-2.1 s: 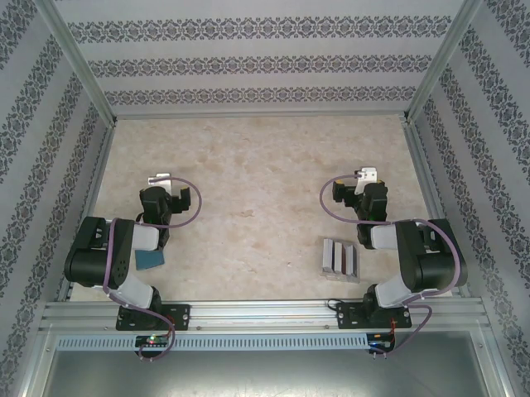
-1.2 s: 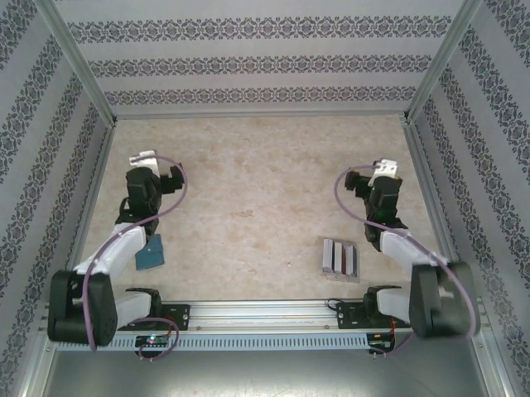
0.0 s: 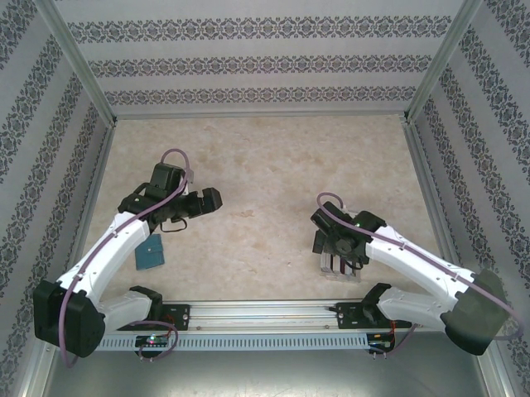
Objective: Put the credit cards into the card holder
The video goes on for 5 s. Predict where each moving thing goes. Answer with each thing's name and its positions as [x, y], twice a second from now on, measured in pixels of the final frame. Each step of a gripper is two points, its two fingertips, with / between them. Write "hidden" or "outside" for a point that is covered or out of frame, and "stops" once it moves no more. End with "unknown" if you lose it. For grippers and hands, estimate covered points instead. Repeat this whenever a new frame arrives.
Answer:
clear box of cards: [340, 260] [339, 259] [340, 259] [311, 246] [296, 243] [292, 243] [290, 243] [289, 233] [289, 219] [270, 183] [271, 179]
robot's left gripper: [192, 210]/[218, 202] [208, 218]/[233, 212] [257, 239]/[280, 242] [265, 234]/[288, 234] [239, 217]/[263, 211] [224, 230]/[248, 226] [204, 224]/[230, 218] [197, 224]/[223, 216] [194, 223]/[220, 214] [148, 233]/[173, 214] [131, 262]/[150, 238]
robot's right gripper: [324, 246]/[356, 253] [332, 239]/[359, 253] [338, 240]/[356, 264] [318, 225]/[330, 251] [288, 193]/[300, 217] [289, 224]/[316, 223] [275, 251]/[294, 240] [278, 247]/[287, 241] [276, 225]/[283, 222] [255, 176]/[262, 175] [254, 171]/[269, 170]

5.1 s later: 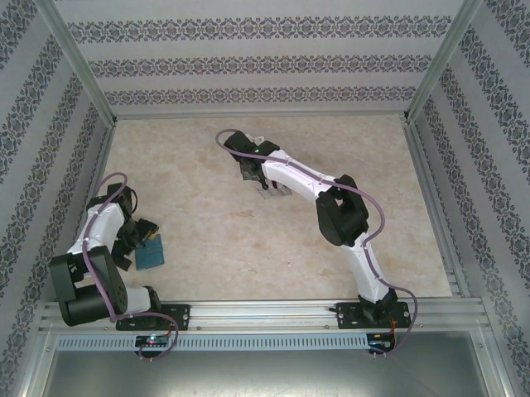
teal card holder: [149, 251] [150, 251] [152, 250] [162, 245] [185, 234] [192, 234] [200, 234] [226, 236] [234, 237] stops
robot's left gripper: [131, 264]/[150, 240] [167, 263]/[186, 242] [162, 235]/[187, 217] [143, 256]/[164, 234] [186, 240]/[206, 224] [176, 232]/[195, 215] [186, 237]/[202, 225] [207, 233]/[222, 225] [206, 225]/[221, 218] [214, 242]/[223, 237] [223, 242]/[228, 239]
robot's right gripper: [253, 170]/[269, 168] [263, 165]/[285, 163] [271, 189]/[292, 189] [274, 194]/[299, 193] [280, 198]/[304, 198] [253, 217]/[273, 211] [239, 222]/[259, 215] [236, 225]/[255, 218] [244, 232]/[262, 229] [237, 230]/[249, 229] [235, 230]/[244, 231]

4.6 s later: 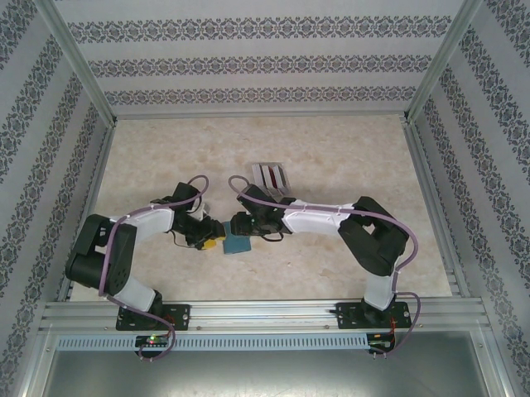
teal card holder: [236, 237] [238, 237] [240, 235] [241, 235] [243, 237] [247, 237] [250, 237] [251, 237] [252, 237] [256, 237] [260, 237]
robot's left gripper: [217, 244]/[225, 238] [227, 241]/[228, 240] [231, 236]/[231, 235] [231, 235]/[231, 235] [229, 240]/[230, 239] [226, 236]/[246, 226] [234, 240]/[255, 232] [239, 237]/[255, 232] [239, 234]/[254, 231] [239, 234]/[252, 232] [238, 232]/[246, 231]
robot's right gripper: [235, 229]/[246, 229] [236, 228]/[246, 230] [238, 231]/[250, 230] [243, 230]/[244, 230] [257, 230]/[258, 230] [262, 227]/[263, 227] [263, 225]/[264, 225] [265, 224]/[266, 224] [272, 225]/[273, 225] [282, 231]/[282, 231] [289, 232]/[289, 232]

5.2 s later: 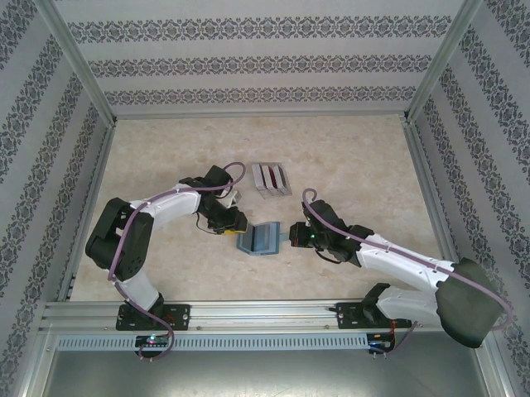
robot's left gripper: [236, 233]/[245, 231] [236, 231]/[255, 227] [243, 236]/[260, 232] [240, 235]/[262, 231] [242, 234]/[264, 229] [244, 234]/[265, 228] [251, 236]/[274, 233] [243, 232]/[260, 232] [240, 237]/[253, 237] [240, 238]/[251, 237] [242, 238]/[249, 237]
robot's right gripper: [292, 233]/[292, 233] [293, 231]/[293, 231] [285, 228]/[286, 228] [283, 224]/[284, 224] [282, 226]/[283, 226] [282, 226]/[282, 226] [280, 224]/[281, 224] [282, 224]/[283, 224] [294, 229]/[307, 231] [294, 239]/[305, 242] [285, 237]/[292, 240]

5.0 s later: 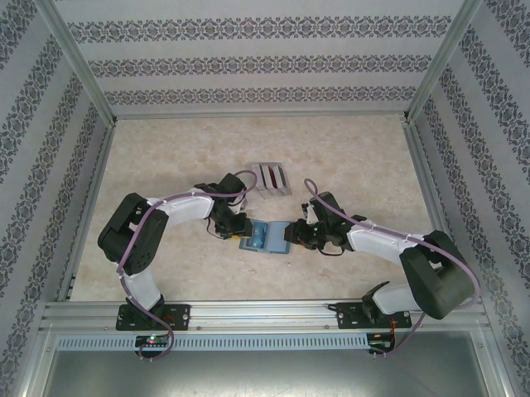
robot's left gripper: [241, 238]/[249, 237] [243, 238]/[249, 237] [243, 238]/[250, 237] [244, 238]/[251, 237] [242, 237]/[260, 232] [233, 236]/[251, 226] [232, 235]/[249, 224] [233, 235]/[249, 226] [233, 236]/[252, 228] stops
robot's right gripper: [285, 238]/[292, 241] [285, 237]/[288, 239] [284, 238]/[289, 240] [280, 238]/[288, 242] [268, 238]/[282, 243] [260, 241]/[282, 242] [261, 240]/[285, 234] [265, 231]/[292, 227] [277, 206]/[301, 206] [269, 193]/[289, 193] [251, 174]/[277, 170]

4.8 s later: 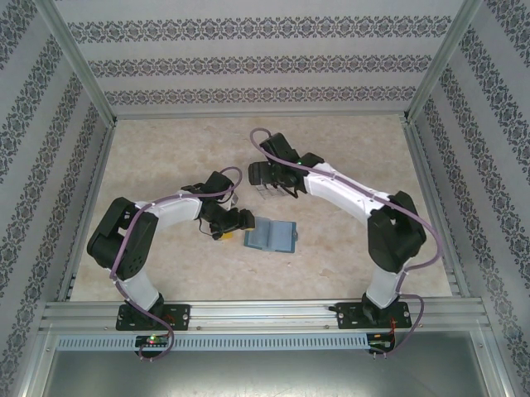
clear box of cards: [272, 179] [275, 179] [278, 176] [275, 170] [278, 171] [289, 175] stops
blue credit card: hidden hidden hidden hidden hidden [283, 175] [285, 208] [283, 239] [278, 238] stops
robot's left gripper: [233, 236]/[253, 230] [233, 237]/[253, 230] [233, 237]/[253, 230] [233, 238]/[253, 230] [233, 238]/[253, 230] [233, 237]/[253, 230] [234, 237]/[248, 233] [235, 237]/[243, 235] stops
robot's right gripper: [256, 174]/[282, 173] [255, 173]/[278, 168] [267, 171]/[282, 166] [271, 171]/[280, 166] [276, 169]/[276, 169] [282, 160]/[282, 160] [289, 208]/[289, 208] [287, 231]/[287, 231] stops

